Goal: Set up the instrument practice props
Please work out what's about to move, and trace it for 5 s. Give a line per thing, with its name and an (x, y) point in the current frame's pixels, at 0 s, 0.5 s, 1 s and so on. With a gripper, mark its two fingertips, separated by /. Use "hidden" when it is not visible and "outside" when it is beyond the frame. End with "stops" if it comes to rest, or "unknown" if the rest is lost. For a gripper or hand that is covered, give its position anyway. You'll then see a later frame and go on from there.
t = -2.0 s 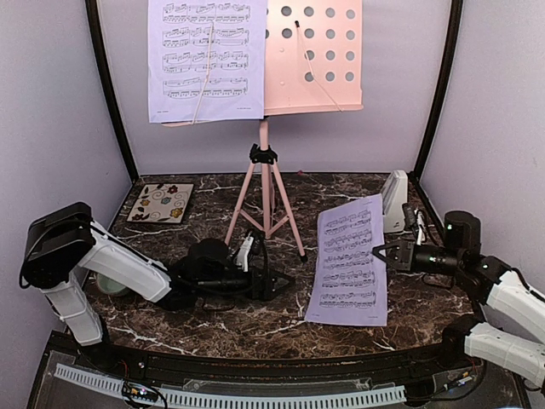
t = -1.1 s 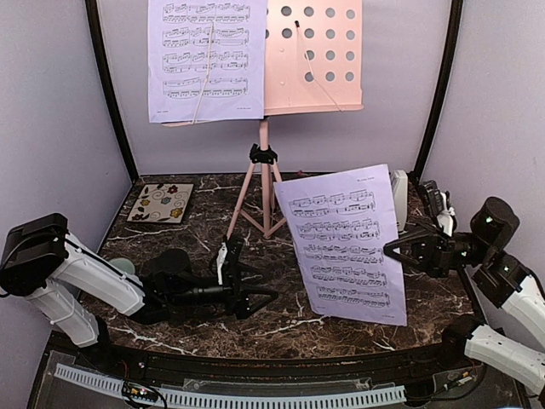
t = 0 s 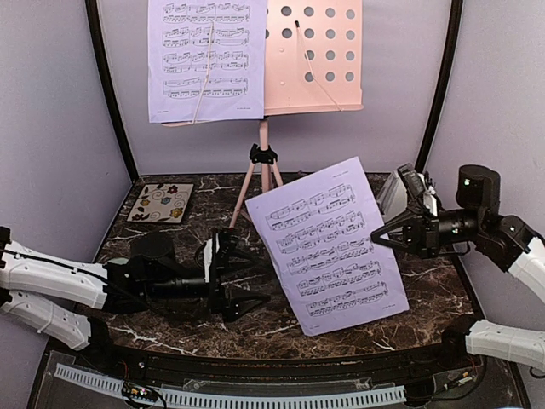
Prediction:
lavender sheet music page: (328, 247) (320, 295) (291, 306) (287, 295) (294, 284) (301, 273) (304, 270) (308, 278) (298, 270) (285, 253) (273, 161)
robot's left gripper: (259, 262)/(270, 299) (251, 245)/(258, 290) (266, 291)/(265, 301) (238, 267)/(238, 267) (231, 256)/(231, 257) (225, 224)/(238, 258) (250, 247)/(254, 285) (252, 245)/(253, 283) (268, 256)/(267, 281) (257, 246)/(257, 247) (227, 131)/(227, 131)
robot's right gripper: (372, 238)/(372, 237) (336, 290)/(336, 290) (317, 301)/(317, 301) (347, 292)/(352, 259) (346, 261)/(347, 257) (339, 249)/(339, 248) (330, 266)/(330, 266) (331, 277)/(331, 276) (328, 270)/(328, 270) (342, 236)/(351, 209) (375, 136)/(395, 125)

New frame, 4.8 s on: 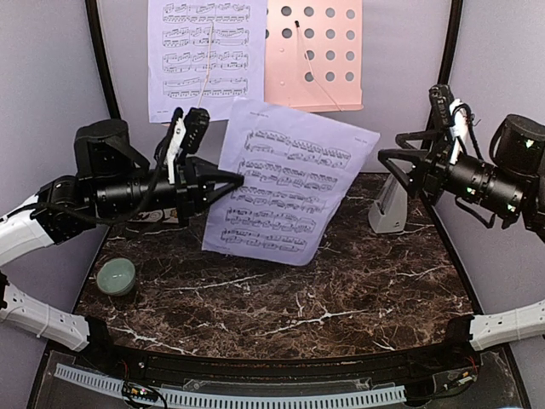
lavender sheet music page: (284, 181) (255, 128) (239, 82) (235, 53) (237, 39) (244, 32) (248, 24) (263, 27) (282, 32) (298, 37) (300, 34)
robot's left gripper: (242, 179)/(242, 180) (214, 111)/(214, 111) (196, 68)/(196, 68) (202, 43)/(203, 43) (202, 27)/(202, 27) (212, 21)/(213, 21) (202, 11)/(203, 11) (236, 17)/(237, 17) (254, 24)/(254, 24) (270, 26)/(270, 27) (268, 19)/(269, 19)
robot's right gripper: (376, 155)/(393, 140) (369, 133)/(390, 123) (340, 102)/(363, 95) (308, 65)/(333, 60) (305, 64)/(318, 61) (308, 63)/(309, 63) (308, 64)/(309, 64) (305, 65)/(305, 65) stops

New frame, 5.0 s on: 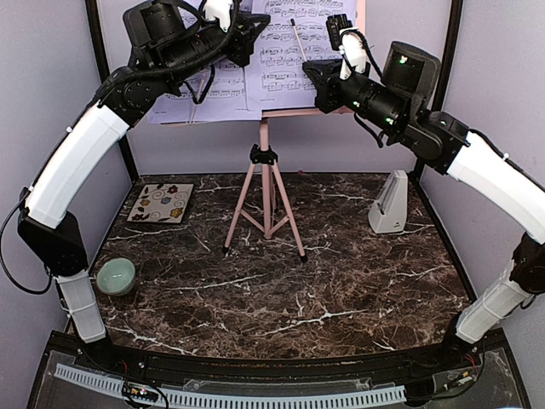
robot's left gripper: (268, 19)/(269, 19) (273, 21)/(274, 21) (272, 25)/(279, 29) (243, 9)/(267, 18) (218, 36)/(245, 49) (220, 143)/(241, 169) (229, 213)/(246, 234) (225, 219)/(242, 238) (223, 218)/(240, 236) (219, 218)/(237, 235) (218, 197)/(241, 205)
robot's right gripper: (303, 66)/(304, 65) (303, 65)/(304, 65) (299, 63)/(309, 60) (299, 61)/(313, 57) (310, 65)/(339, 57) (339, 148)/(368, 135) (363, 190)/(393, 191) (395, 166)/(423, 179) (391, 153)/(419, 169) (390, 169)/(415, 186) (396, 175)/(411, 186)

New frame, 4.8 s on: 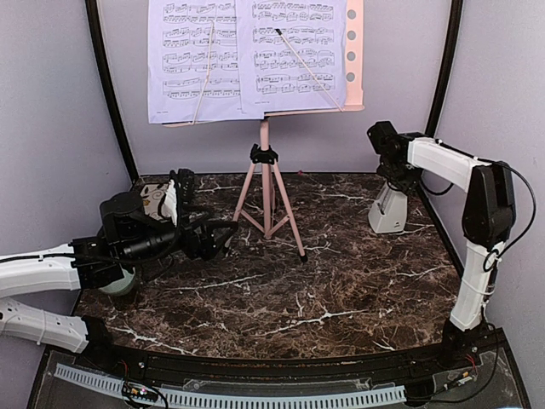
white metronome: (390, 205) (380, 215) (370, 224) (361, 235) (353, 249) (352, 251) (352, 253) (352, 256) (335, 268) (311, 281) (307, 287)
robot's left gripper: (214, 211)/(237, 225) (238, 185)/(259, 182) (242, 170)/(256, 158) (229, 213)/(249, 214) (222, 236)/(242, 251) (224, 233)/(245, 249) (221, 232)/(244, 246) (223, 244)/(245, 261) (252, 280)/(266, 308) (266, 292)/(277, 327) (268, 289)/(281, 324)
robot's right gripper: (393, 174)/(411, 188) (396, 177)/(412, 188) (384, 186)/(403, 194) (363, 197)/(382, 200) (335, 210)/(353, 207) (342, 208)/(378, 205) (345, 228)/(372, 228) (347, 234)/(369, 233) (334, 247)/(350, 242) (316, 264)/(326, 251) (312, 272)/(319, 256)

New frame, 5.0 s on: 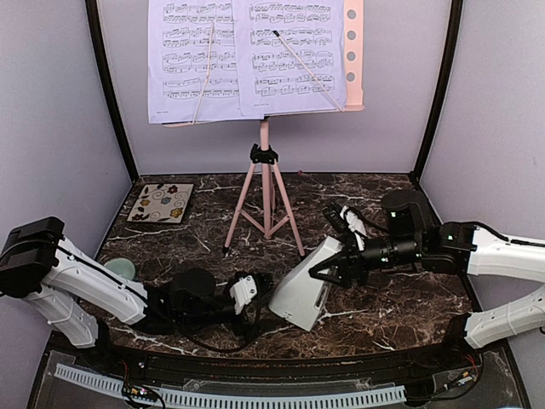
white metronome: (307, 287) (308, 283) (310, 279) (304, 272) (291, 273) (288, 276) (287, 276) (286, 275) (278, 276) (262, 278) (261, 278)
robot's left gripper: (270, 285)/(284, 320) (282, 285)/(295, 314) (274, 278)/(289, 307) (243, 262)/(265, 289) (237, 259)/(260, 283) (235, 261)/(257, 282) (247, 284)/(253, 289) (261, 276)/(264, 278) (247, 261)/(260, 267) (215, 256)/(234, 269) (235, 253)/(261, 271)
robot's right gripper: (311, 272)/(319, 256) (311, 269)/(321, 253) (312, 264)/(323, 250) (293, 254)/(313, 243) (280, 255)/(302, 247) (284, 225)/(317, 217) (334, 256)/(343, 255) (315, 270)/(318, 269) (295, 296)/(299, 294) (275, 300)/(281, 298) (300, 270)/(319, 264)

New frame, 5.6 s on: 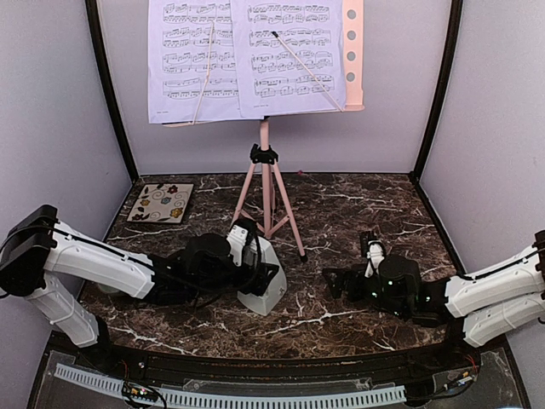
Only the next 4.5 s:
white metronome: (261, 278) (261, 275) (264, 271) (265, 268) (266, 266) (267, 265) (270, 260) (273, 255) (274, 270) (281, 286)
robot's left gripper: (248, 254)/(276, 267) (252, 252)/(274, 263) (256, 244)/(276, 259) (257, 242)/(277, 259) (255, 239)/(276, 255) (257, 238)/(277, 255) (262, 232)/(280, 252) (261, 232)/(278, 259) (269, 241)/(289, 262) (281, 258)/(302, 276)
robot's right gripper: (324, 270)/(352, 266) (311, 281)/(335, 274) (291, 287)/(306, 276) (280, 281)/(298, 270) (286, 280)/(297, 274) (288, 278)/(291, 276) (297, 270)/(298, 270) (303, 267)/(303, 267) (305, 264)/(315, 268) (319, 256)/(340, 261)

